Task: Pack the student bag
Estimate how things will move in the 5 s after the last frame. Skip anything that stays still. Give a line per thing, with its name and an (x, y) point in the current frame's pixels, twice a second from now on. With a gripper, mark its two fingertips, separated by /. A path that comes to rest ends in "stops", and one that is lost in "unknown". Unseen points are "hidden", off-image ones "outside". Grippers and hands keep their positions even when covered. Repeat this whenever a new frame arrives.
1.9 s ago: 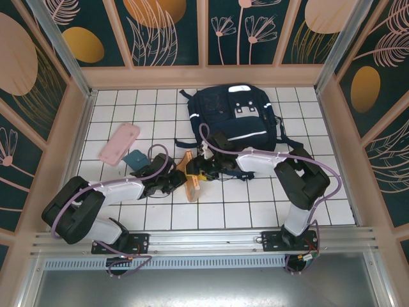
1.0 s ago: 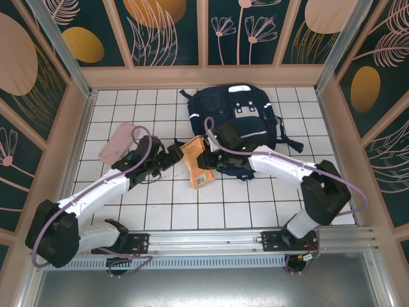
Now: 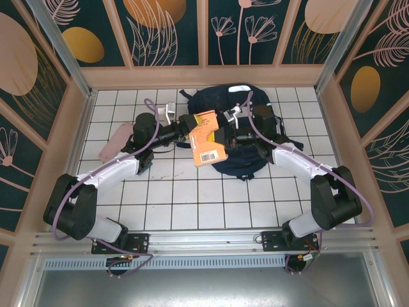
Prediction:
orange paperback book: (206, 138) (203, 138) (196, 137) (188, 134) (188, 134) (188, 133) (203, 127) (243, 120) (285, 127) (284, 132) (285, 133)
left gripper: (202, 119)/(199, 124) (194, 122)/(192, 127) (186, 123)/(183, 129) (178, 122)/(174, 130) (179, 121)/(174, 131) (181, 118)/(172, 133) (184, 114)/(168, 135) (204, 123)/(188, 138) (247, 146)/(238, 150) (251, 157)/(243, 153) (245, 158)/(242, 155)
right gripper: (208, 138)/(212, 142) (211, 135)/(216, 142) (215, 134)/(212, 148) (220, 133)/(204, 158) (211, 134)/(199, 158) (205, 136)/(196, 153) (216, 134)/(212, 141) (249, 129)/(247, 135) (285, 132)/(287, 137) (286, 137)/(288, 141) (286, 138)/(288, 142)

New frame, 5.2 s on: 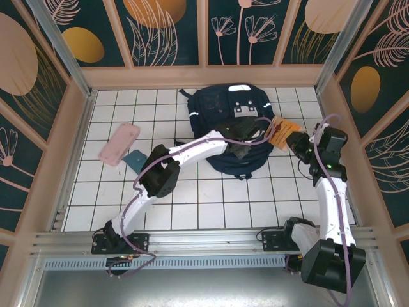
orange paperback book: (285, 134) (298, 132) (281, 133) (264, 133) hidden hidden hidden hidden hidden hidden hidden
left gripper: (242, 157)/(241, 155) (242, 144)/(241, 143) (241, 139)/(240, 138) (240, 134)/(238, 134) (240, 132)/(238, 132) (237, 132)/(235, 131) (235, 131)/(233, 131) (230, 131)/(223, 136) (220, 138)/(209, 145) (205, 153)/(198, 151) (201, 160)/(198, 154)
right gripper: (286, 139)/(288, 143) (295, 138)/(297, 141) (279, 135)/(281, 140) (264, 133)/(266, 138) (249, 131)/(251, 136) (240, 129)/(243, 138) (242, 130)/(248, 149) (252, 138)/(261, 156) (253, 144)/(262, 156) (237, 140)/(249, 153) (233, 140)/(246, 153)

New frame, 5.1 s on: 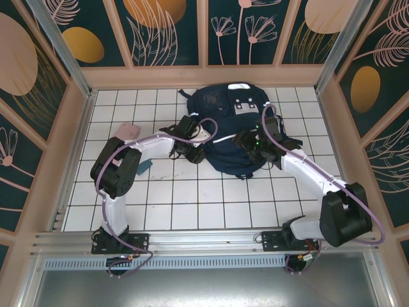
navy blue backpack: (233, 127) (233, 127) (229, 128) (218, 128) (212, 128) (208, 129) stops
left gripper: (201, 161)/(199, 154) (199, 157)/(199, 154) (195, 160)/(199, 153) (197, 167)/(202, 159) (196, 163)/(195, 162) (194, 155)/(186, 163) (184, 155)/(174, 169) (182, 157)/(174, 173) (182, 155)/(175, 169) (186, 150)/(182, 156) (188, 147)/(185, 151)
right gripper: (233, 140)/(246, 153) (233, 140)/(246, 153) (231, 139)/(243, 153) (228, 137)/(239, 152) (218, 148)/(228, 158) (206, 162)/(215, 166) (188, 164)/(196, 173) (178, 158)/(181, 172) (176, 158)/(179, 168) (195, 164)/(198, 168) (204, 166)/(207, 169)

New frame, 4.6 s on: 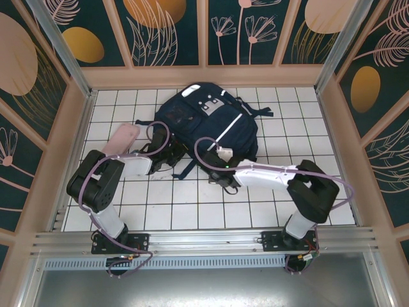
navy blue backpack: (208, 127) (209, 127) (210, 127) (210, 127) (211, 126) (211, 126) (212, 130) (213, 134) stops
left gripper: (187, 149)/(184, 153) (189, 147)/(185, 151) (190, 145)/(187, 148) (189, 144)/(185, 148) (190, 143)/(187, 147) (191, 142)/(188, 146) (190, 148)/(183, 158) (189, 155)/(176, 173) (191, 157)/(181, 172) (193, 160)/(185, 171) (192, 164)/(189, 168)
right gripper: (200, 166)/(203, 169) (205, 166)/(208, 169) (191, 152)/(194, 162) (184, 152)/(187, 155) (202, 158)/(205, 161) (220, 164)/(223, 166) (213, 170)/(216, 171) (200, 175)/(204, 176) (200, 175)/(204, 176) (202, 176)/(206, 176) (214, 179)/(218, 179)

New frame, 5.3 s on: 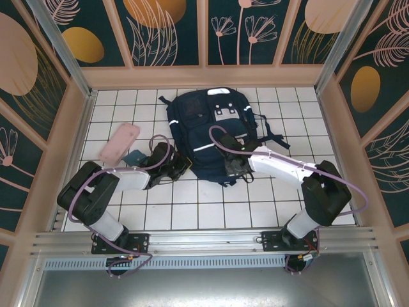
navy blue backpack: (213, 134) (209, 135) (209, 135) (209, 135) (209, 135) (209, 135) (209, 135) (209, 135) (209, 135) (207, 135) (205, 136)
left gripper: (192, 162)/(189, 166) (179, 150)/(176, 154) (176, 153)/(166, 168) (189, 162)/(180, 177) (193, 163)/(183, 179) (197, 163)/(186, 179) (197, 165)/(189, 177) (197, 166)/(192, 173) (195, 166)/(192, 170) (186, 161)/(182, 166) (181, 158)/(174, 169)
right gripper: (229, 172)/(233, 172) (211, 178)/(215, 177) (201, 171)/(208, 175) (207, 183)/(211, 181) (209, 185)/(213, 182) (208, 184)/(212, 182) (208, 184)/(212, 182) (213, 182)/(217, 180) (225, 174)/(228, 174) (221, 176)/(225, 175) (210, 182)/(213, 180)

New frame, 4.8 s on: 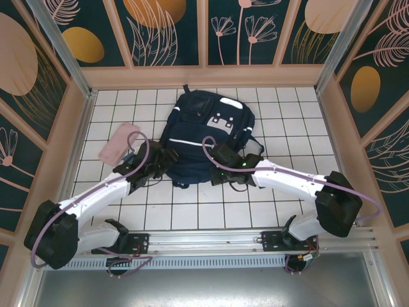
left gripper: (178, 156)/(174, 163) (184, 161)/(173, 179) (183, 165)/(176, 177) (181, 167)/(178, 171) (181, 167)/(178, 171) (182, 167)/(179, 171) (185, 159)/(174, 175) (184, 149)/(171, 164) (199, 147)/(188, 158) (214, 145)/(204, 151) (218, 162)/(212, 158)
right gripper: (212, 181)/(216, 179) (206, 183)/(210, 180) (207, 185)/(211, 182) (222, 175)/(226, 174) (230, 165)/(233, 165) (238, 155)/(241, 155) (230, 147)/(239, 155) (201, 162)/(211, 169) (217, 152)/(226, 161) (233, 141)/(242, 153) (238, 136)/(247, 149)

